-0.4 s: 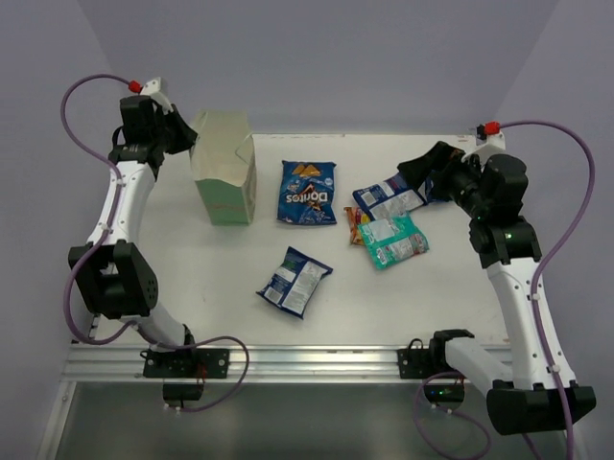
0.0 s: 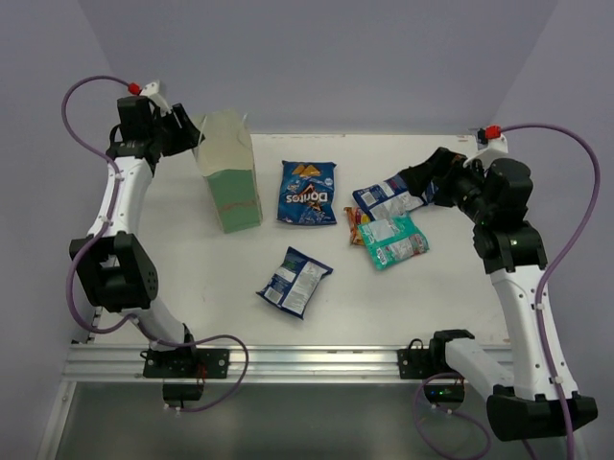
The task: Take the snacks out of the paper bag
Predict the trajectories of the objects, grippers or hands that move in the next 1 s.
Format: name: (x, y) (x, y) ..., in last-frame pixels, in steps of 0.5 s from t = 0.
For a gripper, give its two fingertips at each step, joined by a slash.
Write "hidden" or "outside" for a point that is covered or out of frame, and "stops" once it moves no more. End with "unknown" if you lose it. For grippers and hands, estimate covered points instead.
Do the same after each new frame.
robot's left gripper: (186, 142)/(203, 137) (137, 133)/(173, 121) (107, 105)/(158, 100)
robot's right gripper: (404, 171)/(434, 177) (449, 150)/(492, 156) (525, 167)/(586, 175)

